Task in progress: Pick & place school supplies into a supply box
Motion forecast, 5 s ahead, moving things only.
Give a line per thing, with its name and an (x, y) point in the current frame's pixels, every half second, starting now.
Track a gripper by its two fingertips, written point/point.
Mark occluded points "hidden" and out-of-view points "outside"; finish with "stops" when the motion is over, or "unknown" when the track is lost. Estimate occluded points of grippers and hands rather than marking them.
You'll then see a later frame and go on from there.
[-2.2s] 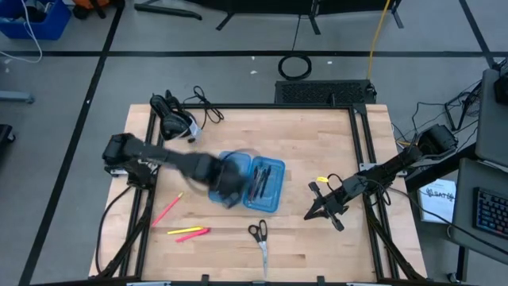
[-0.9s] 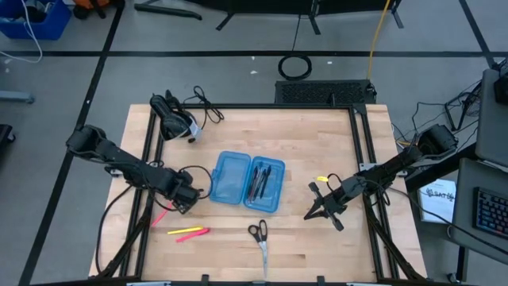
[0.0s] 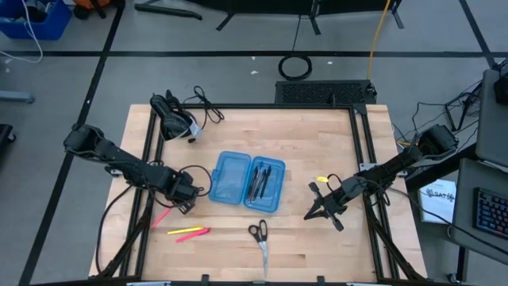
thin pink pen: (168, 210) (174, 212) (193, 216) (232, 206) (242, 196) (250, 186) stops
robot's left gripper: (178, 196)/(181, 200) (182, 199)/(182, 199) (200, 201)/(200, 202) (239, 190)/(240, 190) (260, 165)/(261, 165) (263, 167)/(263, 167) (258, 168)/(259, 168) (260, 169)/(264, 171) (240, 187)/(243, 194) (208, 219)/(211, 227) (195, 223)/(198, 233)

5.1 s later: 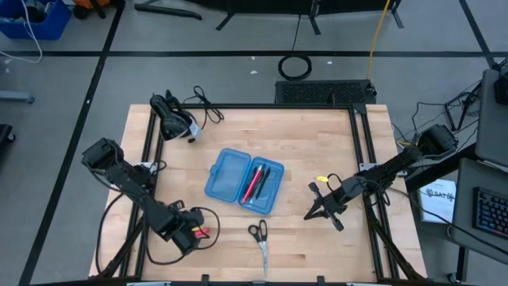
yellow pen: (185, 230) hidden hidden hidden (185, 227) hidden (247, 193) (253, 189) (260, 186) stops
robot's left gripper: (189, 223)/(192, 233) (184, 220)/(186, 230) (185, 222)/(187, 231) (189, 222)/(190, 226) (192, 224)/(192, 226) (199, 218)/(200, 220) (248, 192)/(249, 193) (263, 182)/(264, 182) (259, 182)/(262, 183) (259, 191)/(263, 197) (209, 218)/(212, 225)

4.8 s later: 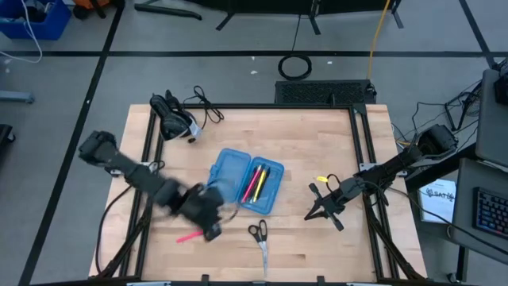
pink highlighter: (193, 235) (193, 235) (192, 238) (196, 238) (229, 214) (254, 187) (257, 189) stops
robot's left gripper: (223, 210)/(225, 217) (198, 227)/(203, 238) (194, 230)/(197, 240) (201, 237)/(201, 239) (229, 222)/(230, 224) (259, 184)/(260, 185) (258, 186)/(259, 187) (257, 186)/(263, 190) (246, 203)/(247, 208) (220, 200)/(220, 201) (211, 186)/(211, 187)
robot's right gripper: (304, 220)/(304, 220) (304, 219)/(304, 219) (304, 219)/(304, 219) (304, 219)/(304, 219) (304, 220)/(304, 220) (304, 220)/(304, 220) (308, 226)/(308, 226) (308, 226)/(308, 226) (308, 225)/(308, 225) (290, 221)/(290, 221) (273, 246)/(273, 246)

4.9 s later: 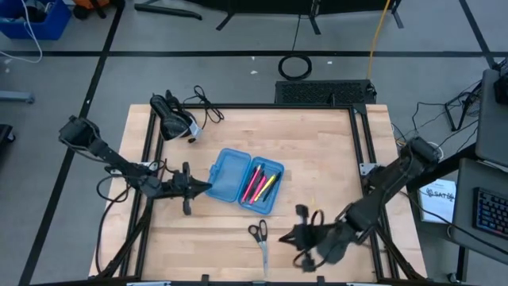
black-handled scissors: (261, 245) (261, 245) (261, 245) (262, 245) (268, 245) (274, 245) stops
robot's left gripper: (212, 185)/(212, 187) (211, 187)/(212, 188) (210, 188)/(210, 189) (210, 187)/(210, 189) (211, 188)/(211, 190) (211, 189)/(211, 190) (211, 189)/(211, 190) (210, 183)/(210, 184) (207, 169)/(208, 171) (207, 164)/(208, 166) (207, 163)/(207, 164)
robot's right gripper: (280, 242)/(280, 242) (251, 231)/(251, 230) (248, 231)/(254, 229) (253, 239)/(259, 236) (269, 241)/(274, 238) (258, 240)/(262, 235) (263, 226)/(261, 218) (282, 223)/(277, 218) (280, 222)/(274, 221) (274, 223)/(268, 223) (266, 242)/(264, 239)

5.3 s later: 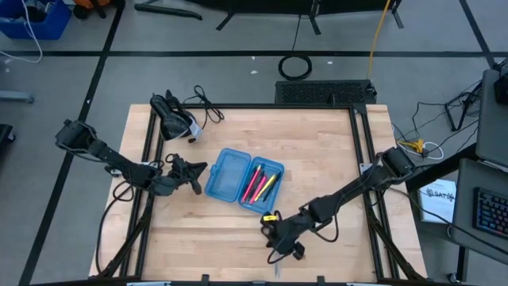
black-handled scissors: (275, 245) (275, 245) (276, 245) (282, 245) (288, 245) (293, 242) (298, 239) (298, 239) (298, 238) (298, 237) (301, 235)
robot's left gripper: (207, 163)/(208, 164) (207, 164)/(208, 165) (207, 165)/(208, 166) (207, 165)/(208, 166) (207, 165)/(208, 166) (210, 171)/(210, 172) stops
robot's right gripper: (265, 248)/(265, 248) (261, 246)/(261, 246) (273, 244)/(273, 244) (288, 244)/(288, 244) (297, 245)/(297, 245) (292, 254)/(292, 254) (281, 228)/(282, 226) (282, 231)/(287, 224) (286, 229)/(291, 222) (291, 230)/(296, 224) (292, 228)/(293, 226)

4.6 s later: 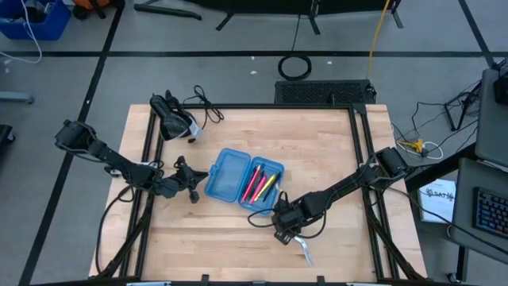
robot's right gripper: (292, 228)/(296, 224) (291, 228)/(292, 226) (282, 222)/(282, 221) (279, 225)/(280, 222) (279, 229)/(283, 220) (278, 230)/(281, 222) (280, 232)/(284, 225) (281, 228)/(283, 223) (282, 223)/(283, 221) (284, 225)/(284, 225) (277, 221)/(277, 220)

